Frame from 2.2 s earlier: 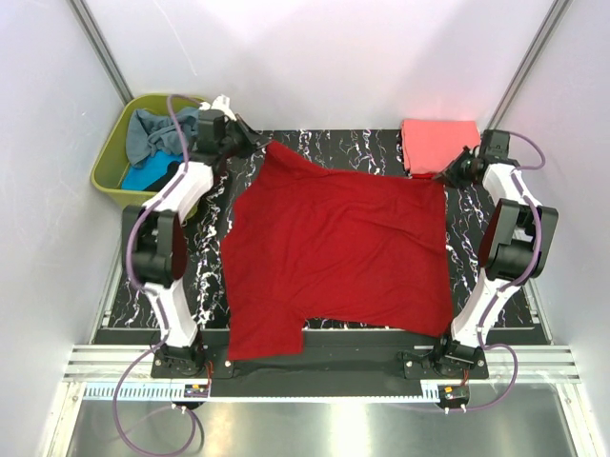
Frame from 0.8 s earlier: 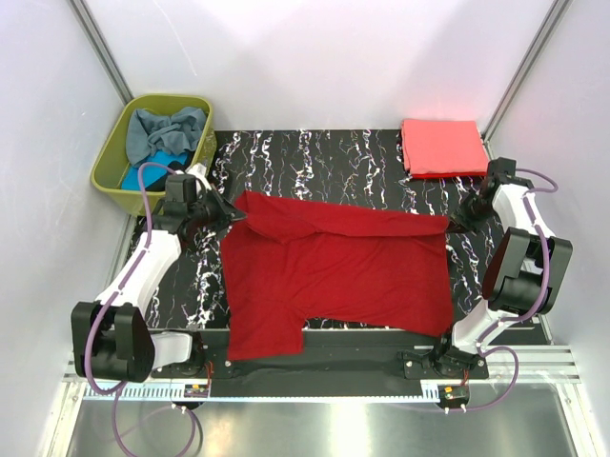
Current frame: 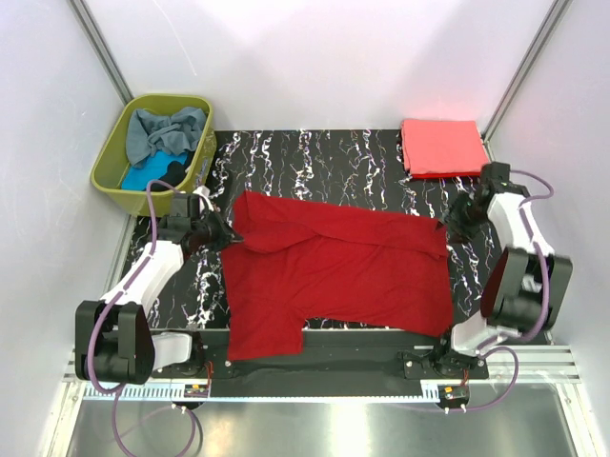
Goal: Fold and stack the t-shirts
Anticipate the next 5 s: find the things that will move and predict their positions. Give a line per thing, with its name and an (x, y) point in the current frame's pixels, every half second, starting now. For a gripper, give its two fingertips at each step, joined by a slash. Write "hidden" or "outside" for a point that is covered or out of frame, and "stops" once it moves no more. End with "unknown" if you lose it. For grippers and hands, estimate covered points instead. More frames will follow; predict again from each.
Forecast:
left gripper: (243, 238)/(242, 241) (245, 230)/(243, 234) (255, 197)/(253, 201) (256, 204)/(255, 208) (257, 208)/(255, 211) (257, 213)/(255, 216) (255, 220)/(253, 224) (254, 237)/(252, 241) (252, 258)/(250, 261) (250, 263)/(249, 266) (248, 269)/(247, 272)
right gripper: (438, 224)/(450, 241) (329, 236)/(340, 242) (293, 240)/(302, 246) (279, 240)/(287, 247) (281, 240)/(287, 245) (283, 241)/(287, 244) (281, 246)/(285, 248) (289, 251)/(293, 253) (301, 256)/(305, 259) (305, 260)/(309, 262) (309, 262)/(313, 264)

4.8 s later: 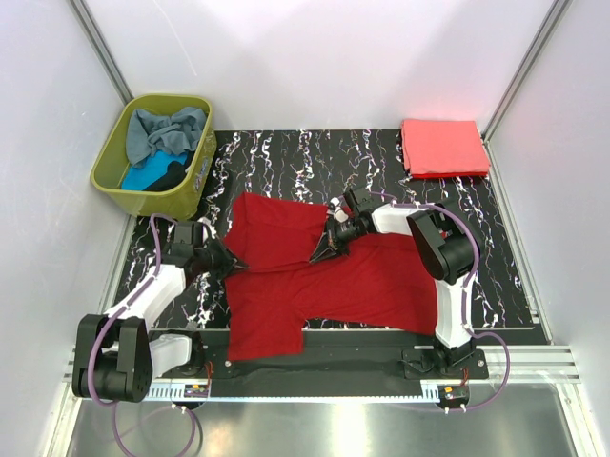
dark red t-shirt: (327, 270) (327, 272) (327, 272) (327, 272) (327, 269) (327, 262) (327, 256) stops
left gripper: (249, 267)/(248, 269) (247, 273)/(245, 276) (240, 241)/(227, 250) (249, 204)/(235, 213) (250, 196)/(243, 201) (249, 193)/(240, 198) (250, 197)/(234, 204) (241, 255)/(225, 266) (239, 299)/(228, 309) (238, 307)/(231, 313) (242, 280)/(236, 285)
right gripper: (309, 261)/(313, 263) (311, 265)/(315, 267) (317, 251)/(331, 257) (397, 209)/(410, 221) (422, 220)/(428, 226) (430, 213)/(438, 222) (434, 202)/(448, 219) (398, 235)/(418, 248) (376, 251)/(397, 263) (395, 257)/(411, 272) (415, 282)/(428, 295)

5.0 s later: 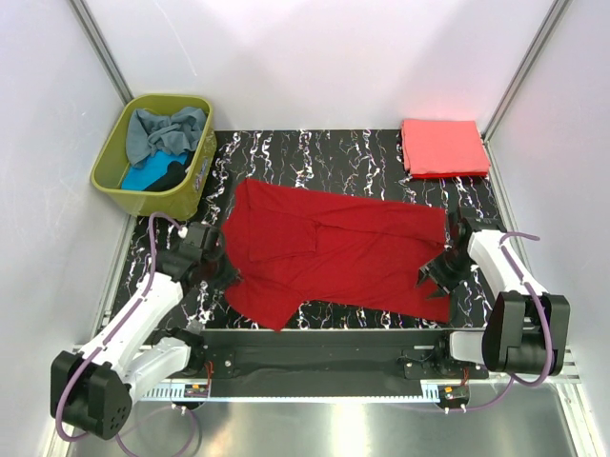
dark red t-shirt: (329, 252) (329, 252) (329, 252) (329, 252) (329, 246) (327, 236) stops
left gripper: (242, 278)/(236, 283) (247, 277)/(241, 281) (242, 272)/(235, 276) (268, 234)/(254, 238) (272, 210)/(261, 214) (262, 204)/(245, 210) (246, 250)/(230, 258) (238, 280)/(224, 289) (238, 278)/(226, 288) (236, 276)/(228, 285) (235, 273)/(229, 281)
right gripper: (417, 284)/(429, 297) (414, 234)/(418, 240) (409, 224)/(415, 227) (409, 223)/(415, 227) (407, 213)/(413, 216) (406, 205)/(420, 215) (404, 224)/(422, 238) (403, 243)/(421, 259) (408, 261)/(421, 276) (416, 275)/(425, 288) (424, 282)/(430, 291)

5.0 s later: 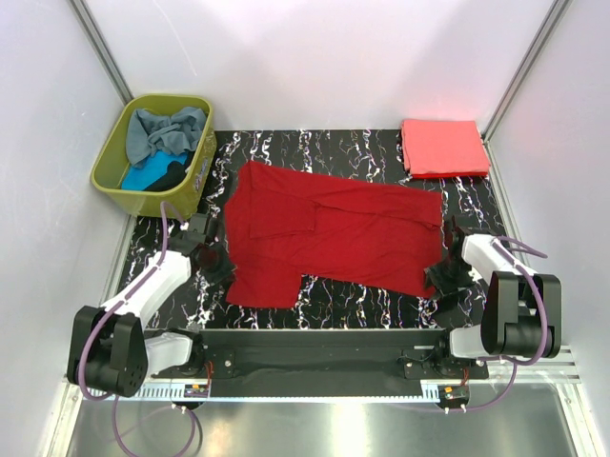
dark red t-shirt: (327, 233) (326, 233) (326, 231) (332, 220) (331, 212) stops
left gripper: (234, 273)/(229, 281) (234, 270)/(229, 275) (234, 256)/(229, 262) (244, 208)/(239, 213) (244, 185)/(239, 189) (246, 178)/(241, 181) (248, 177)/(244, 180) (251, 176)/(247, 179) (252, 175)/(247, 178) (253, 172)/(243, 179) (263, 194)/(250, 199)
right gripper: (424, 283)/(430, 291) (426, 283)/(430, 288) (427, 280)/(431, 284) (426, 253)/(430, 257) (428, 239)/(431, 242) (428, 233)/(432, 235) (429, 230)/(433, 233) (431, 227)/(435, 230) (431, 223)/(436, 227) (431, 206)/(442, 217) (367, 213)/(379, 216)

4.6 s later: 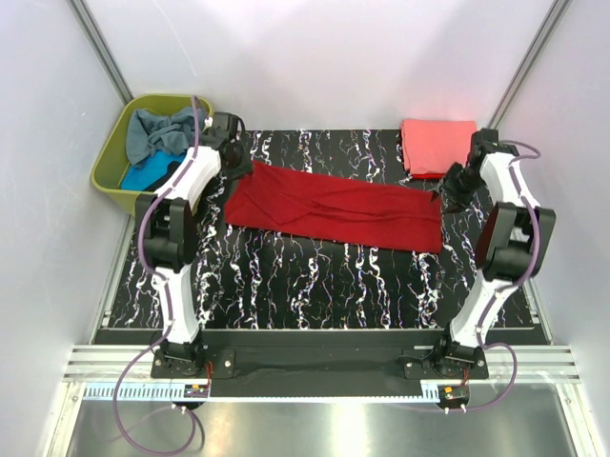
left gripper: (254, 171)/(241, 180) (267, 202)/(253, 205) (274, 208)/(264, 210) (282, 210)/(272, 212) (285, 212)/(276, 214) (288, 216)/(280, 218) (288, 220)/(281, 221) (287, 214)/(280, 216) (285, 207)/(279, 209) (284, 203)/(278, 205) (285, 202)/(279, 204)
right gripper: (431, 199)/(445, 212) (345, 218)/(355, 217) (322, 223)/(329, 223) (323, 214)/(330, 215) (327, 208)/(334, 209) (359, 209)/(367, 211) (411, 219)/(418, 223) (418, 230)/(425, 234) (421, 243)/(428, 246) (409, 242)/(415, 246) (388, 228)/(395, 232)

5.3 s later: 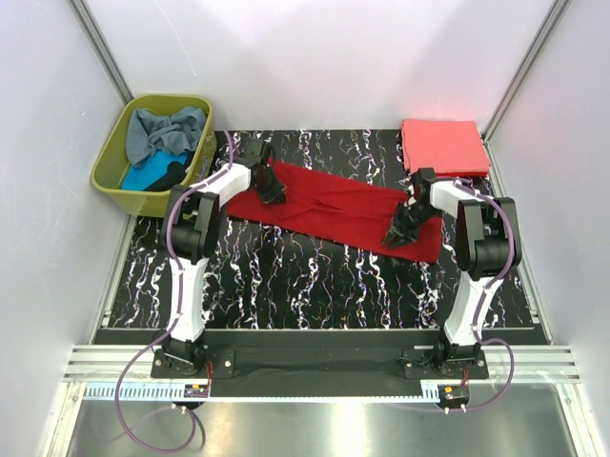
dark red t-shirt: (333, 208) (337, 223) (324, 233) (324, 233) (321, 229) stops
left gripper: (287, 200)/(280, 203) (291, 187)/(285, 190) (301, 177)/(296, 181) (311, 177)/(304, 181) (322, 182)/(316, 186) (295, 179)/(283, 186) (270, 210)/(257, 219) (266, 237)/(252, 243) (262, 264)/(247, 268) (276, 281)/(262, 284) (285, 301)/(276, 303)
right gripper: (382, 244)/(390, 247) (345, 269)/(353, 273) (285, 272)/(291, 275) (316, 256)/(325, 261) (300, 270)/(308, 274) (302, 272)/(310, 276) (299, 284)/(307, 288) (291, 298)/(297, 301) (283, 312)/(287, 314) (288, 311)/(292, 313) (308, 311)/(314, 313)

